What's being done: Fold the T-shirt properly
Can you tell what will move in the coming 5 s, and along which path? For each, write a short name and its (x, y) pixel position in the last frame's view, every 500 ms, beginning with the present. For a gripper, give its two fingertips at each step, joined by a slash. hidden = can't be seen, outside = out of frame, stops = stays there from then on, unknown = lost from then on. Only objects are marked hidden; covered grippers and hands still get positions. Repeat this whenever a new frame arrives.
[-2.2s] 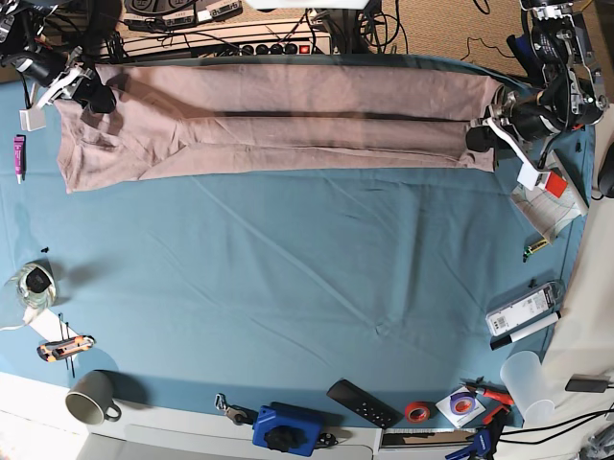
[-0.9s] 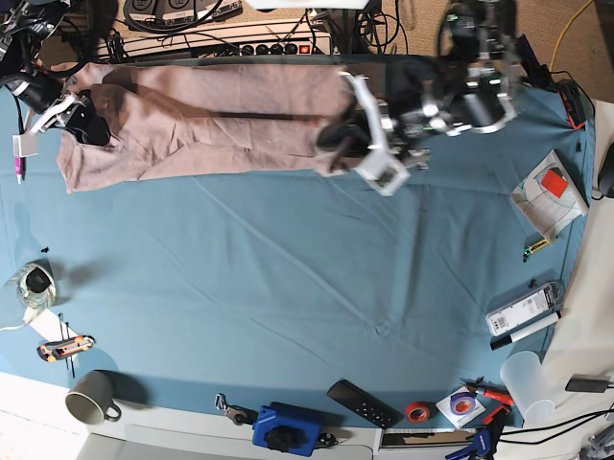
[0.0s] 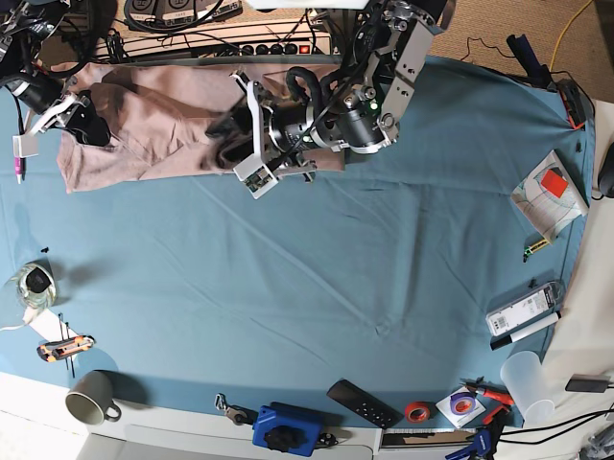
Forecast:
robot's left gripper: (223, 155)/(208, 136) (224, 158)/(206, 139) (264, 152)/(264, 151) (249, 118)/(248, 117) (234, 104)/(233, 104) (235, 97)/(235, 96) (230, 90)/(229, 89) (254, 142)/(253, 141) (316, 153)/(315, 152) (314, 146)/(313, 145) (309, 144)/(308, 143)
robot's right gripper: (113, 133)/(105, 133) (113, 133)/(105, 134) (113, 133)/(105, 134) (113, 133)/(105, 134) (113, 134)/(105, 134) (113, 135)/(105, 135) (113, 138)/(106, 139) (90, 141)/(83, 141) (45, 146)/(29, 145) (38, 128)/(30, 120) (93, 131)/(86, 124)

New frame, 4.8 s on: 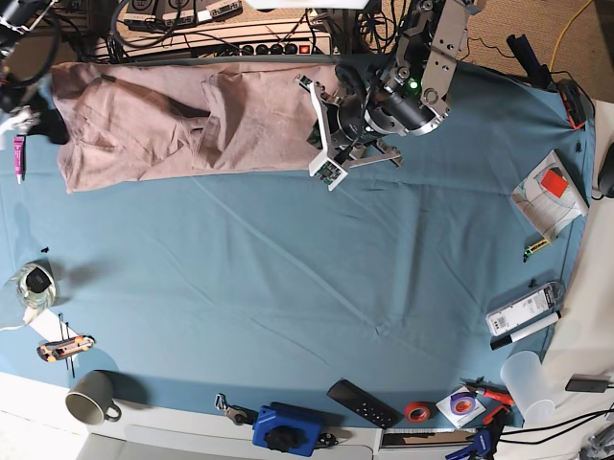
dusty pink T-shirt: (201, 122) (201, 122) (201, 122) (200, 122) (172, 134) (160, 139) (173, 135) (185, 131) stops
robot's left gripper: (309, 144)/(308, 143) (309, 144)/(308, 143) (307, 146)/(307, 146) (308, 145)/(307, 145) (309, 136)/(308, 135) (340, 130)/(339, 130) (351, 124)/(350, 123) (350, 106)/(349, 105) (349, 107)/(348, 107) (347, 111)/(346, 110) (328, 104)/(327, 104)
robot's right gripper: (71, 134)/(64, 126) (101, 134)/(96, 127) (102, 123)/(101, 121) (93, 125)/(92, 124) (46, 189)/(45, 188) (67, 168)/(66, 167) (100, 189)/(98, 190) (177, 136)/(176, 137) (206, 113)/(205, 114) (222, 109)/(217, 120) (131, 178)/(130, 179)

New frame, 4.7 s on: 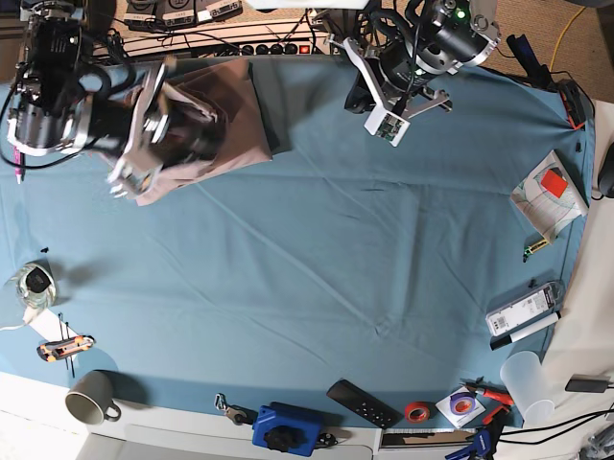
robot's left gripper: (347, 111)/(346, 110) (310, 97)/(309, 96) (309, 101)/(308, 100) (309, 100)/(308, 100) (309, 100)/(308, 100) (309, 101)/(308, 100) (327, 106)/(326, 105) (368, 127)/(367, 126) (373, 130)/(372, 130) (406, 139)/(405, 139) (486, 148)/(485, 148)
robot's right gripper: (219, 128)/(213, 140) (108, 176)/(107, 176) (141, 159)/(141, 160) (219, 99)/(219, 99) (242, 107)/(242, 108) (192, 135)/(192, 135) (169, 108)/(169, 108) (178, 134)/(178, 134) (202, 159)/(202, 159) (202, 155)/(202, 155) (148, 189)/(147, 189)

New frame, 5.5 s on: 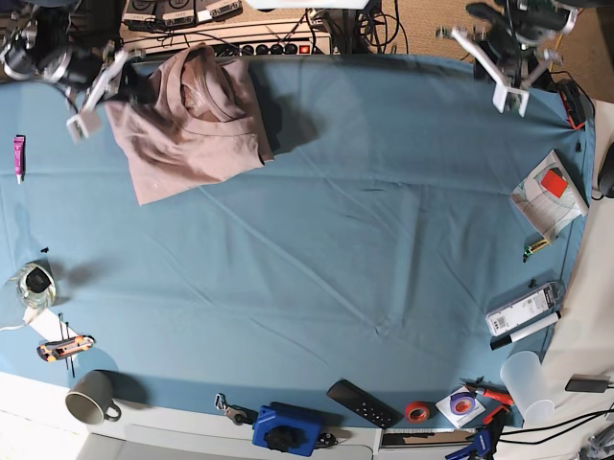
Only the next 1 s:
robot's left gripper: (478, 80)/(477, 80) (475, 12)/(474, 12) outside
robot's right gripper: (156, 90)/(156, 90) (148, 1)/(147, 2) outside

